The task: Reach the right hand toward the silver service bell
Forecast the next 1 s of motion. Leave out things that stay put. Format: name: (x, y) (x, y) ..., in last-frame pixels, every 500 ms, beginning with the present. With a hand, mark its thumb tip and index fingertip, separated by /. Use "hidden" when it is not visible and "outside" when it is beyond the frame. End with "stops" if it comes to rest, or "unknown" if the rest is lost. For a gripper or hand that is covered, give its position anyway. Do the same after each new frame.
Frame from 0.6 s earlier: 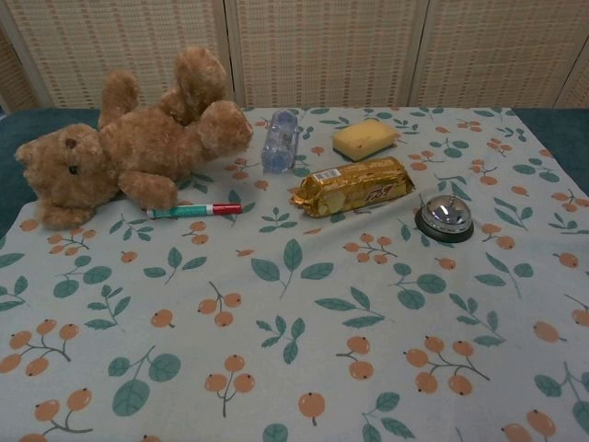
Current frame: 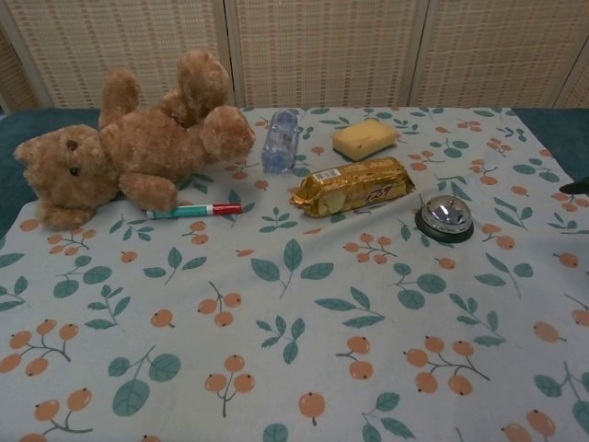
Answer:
robot hand: (587, 216)/(560, 190) (506, 215)/(447, 192) (489, 208)/(434, 188)

